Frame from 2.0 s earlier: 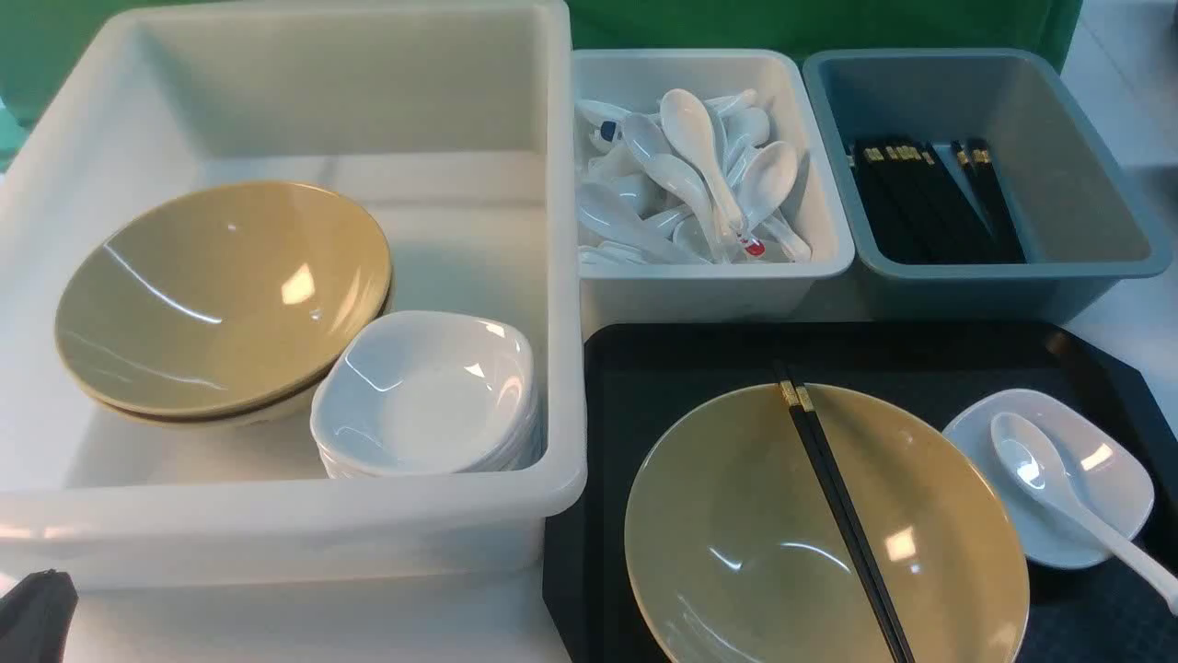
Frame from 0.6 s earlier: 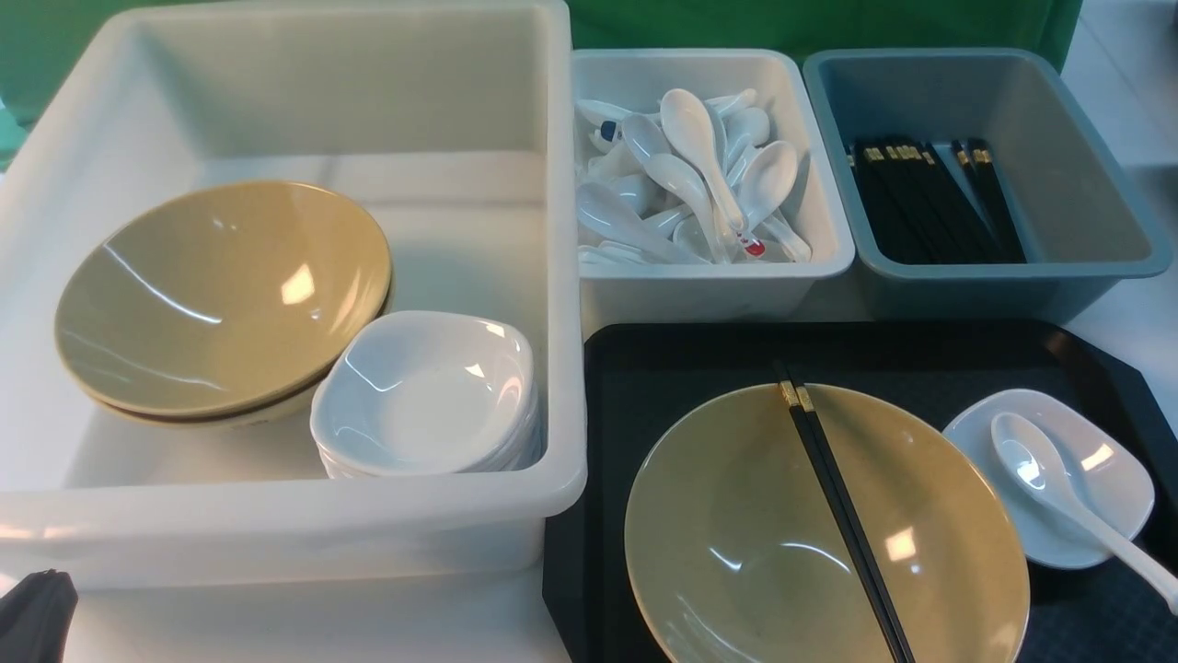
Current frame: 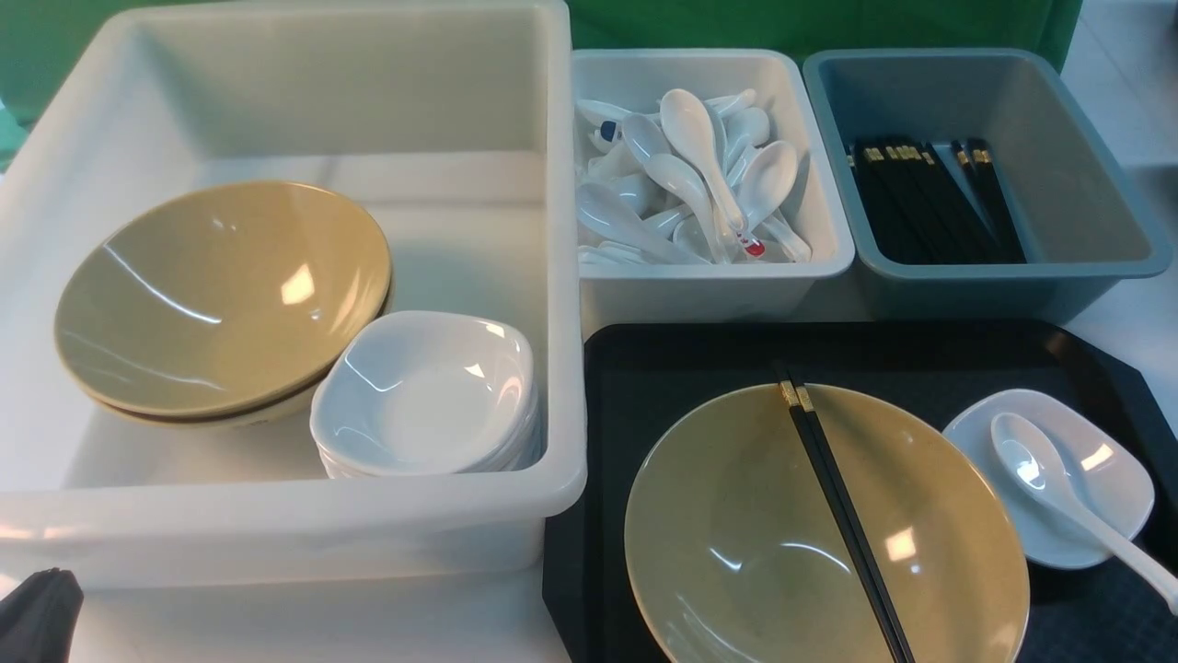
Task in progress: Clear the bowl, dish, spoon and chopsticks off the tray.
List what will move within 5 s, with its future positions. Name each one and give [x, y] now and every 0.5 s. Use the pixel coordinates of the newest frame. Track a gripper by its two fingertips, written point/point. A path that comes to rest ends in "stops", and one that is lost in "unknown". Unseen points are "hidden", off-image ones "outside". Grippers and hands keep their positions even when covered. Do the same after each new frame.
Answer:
black chopsticks: [852, 534] [852, 534] [852, 534] [852, 534] [852, 534] [852, 534] [883, 457] [1007, 18] [976, 188] [977, 208] [977, 208]
robot's left gripper: [60, 595]/[60, 595] [123, 548]/[123, 548] [31, 391]/[31, 391] [292, 446]/[292, 446] [530, 543]/[530, 543] [509, 551]/[509, 551] [503, 551]/[503, 551] [547, 490]/[547, 490] [557, 456]/[557, 456] [431, 565]/[431, 565] [544, 398]/[544, 398]
robot's right gripper: outside outside outside outside [885, 510]/[934, 474] [798, 558]/[872, 509] [847, 429]/[858, 421] outside [959, 136]/[994, 136] [979, 105]/[1061, 85] [1082, 471]/[1171, 446]

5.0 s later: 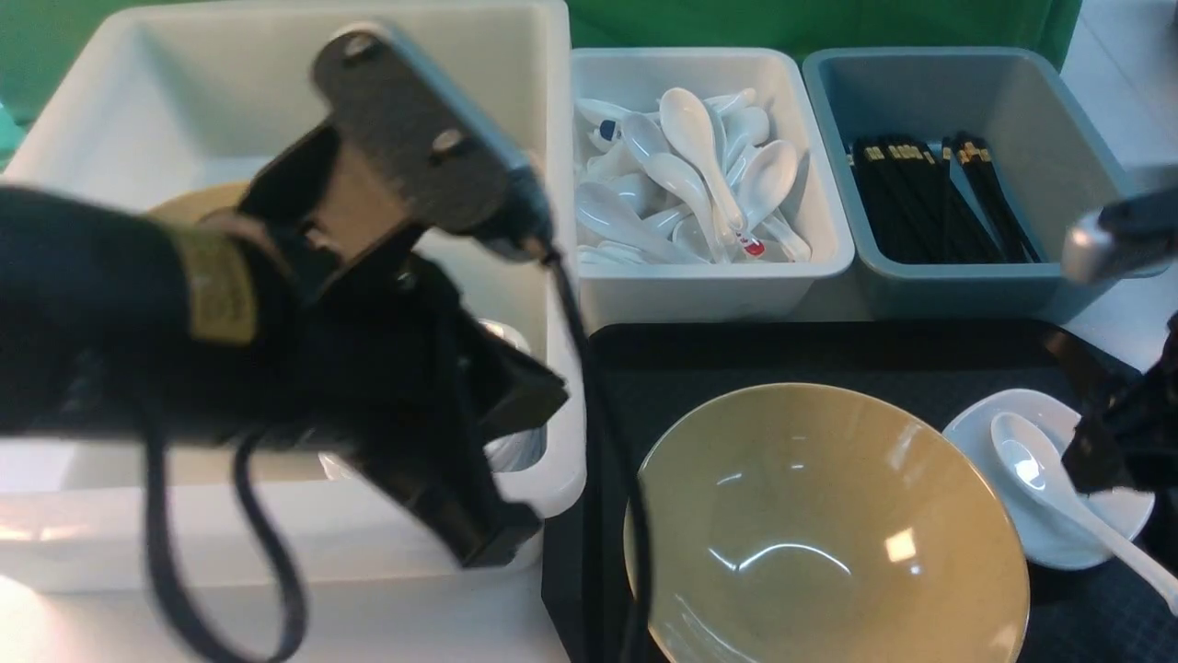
white soup spoon: [1079, 503] [1079, 505] [1057, 436] [936, 131] [778, 151] hidden [709, 164] hidden hidden hidden hidden
large tan bowl: [826, 545] [826, 545] [826, 545] [826, 545] [826, 545] [826, 545] [826, 545] [824, 495] [601, 366] [232, 207] [188, 233]
robot's left gripper: [544, 398]/[544, 398] [700, 435]/[700, 435] [676, 433]/[676, 433] [501, 487]/[501, 487] [499, 504]/[499, 504] [655, 346]/[662, 354] [692, 382]/[737, 439] [762, 452]/[766, 455] [348, 165]/[351, 166] [16, 238]/[18, 237] [57, 296]/[88, 272]
robot's right gripper: [1082, 471]/[1171, 446] [1015, 522]/[1090, 497] [1067, 479]/[1103, 467] [849, 79]/[883, 72] [708, 112]/[768, 104] [940, 21]/outside [1172, 286]/outside outside [785, 153]/[789, 146] [486, 352]/[489, 343] [517, 343]/[520, 332]

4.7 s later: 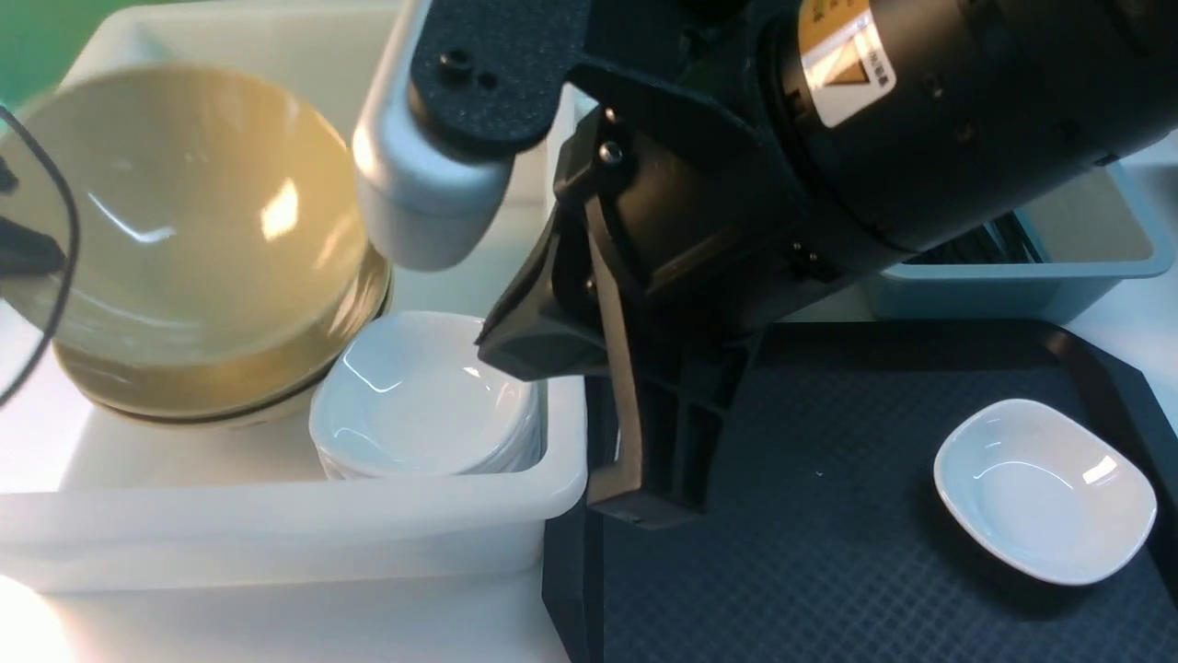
large tan bowl: [179, 219] [196, 245] [213, 272] [223, 285] stops
small white dish: [1044, 490] [1044, 490] [1044, 490] [1044, 490] [1047, 499] [997, 429] [670, 196] [442, 315] [425, 378] [421, 387] [421, 387]
robot's left gripper: [48, 259]/[54, 254] [6, 300]/[72, 265] [462, 168]/[474, 173] [884, 393]/[906, 415] [951, 435]/[1017, 492] [961, 442]/[966, 445] [601, 45]/[603, 47] [367, 336]/[371, 336] [321, 319]/[390, 340] outside outside
robot's right gripper: [506, 356]/[508, 346] [534, 328]/[537, 316] [977, 170]/[985, 161] outside outside outside [972, 351]/[979, 337] [676, 399]/[682, 384] [712, 446]/[717, 430] [939, 313]/[948, 295] [1038, 201]/[1054, 179]

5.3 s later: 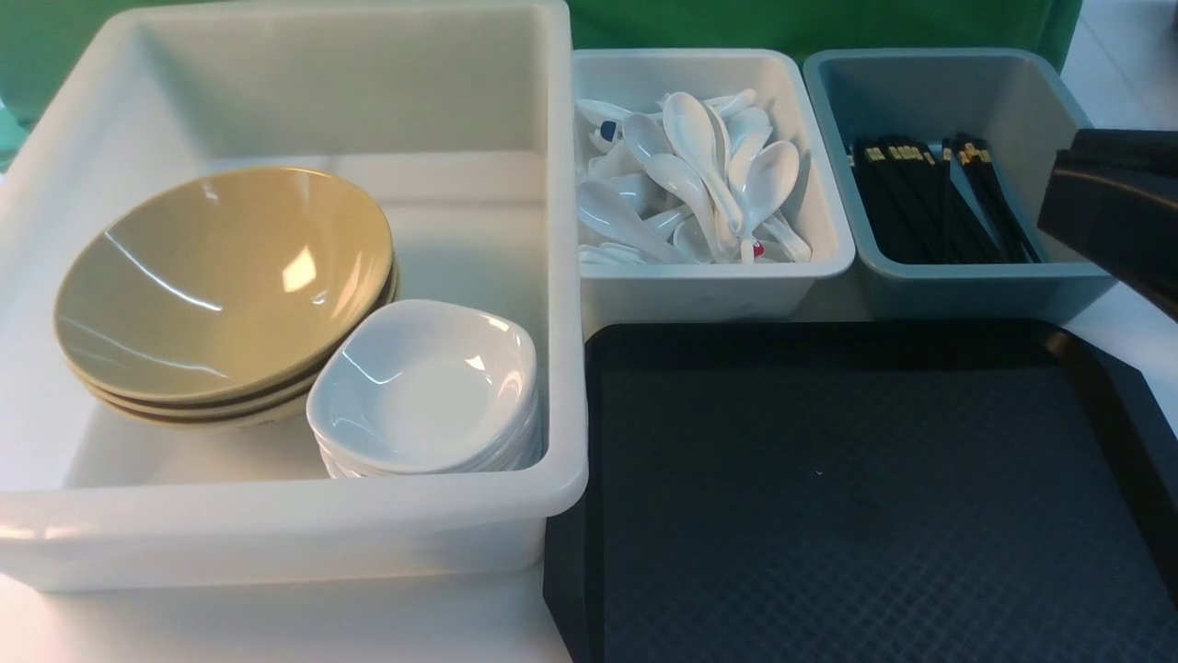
robot's left gripper: outside outside outside outside outside outside outside [16, 541]/[17, 541] [53, 597]/[54, 597] stops
robot's right gripper: [1050, 192]/[1066, 170] [1031, 257]/[1049, 230] outside outside outside stops

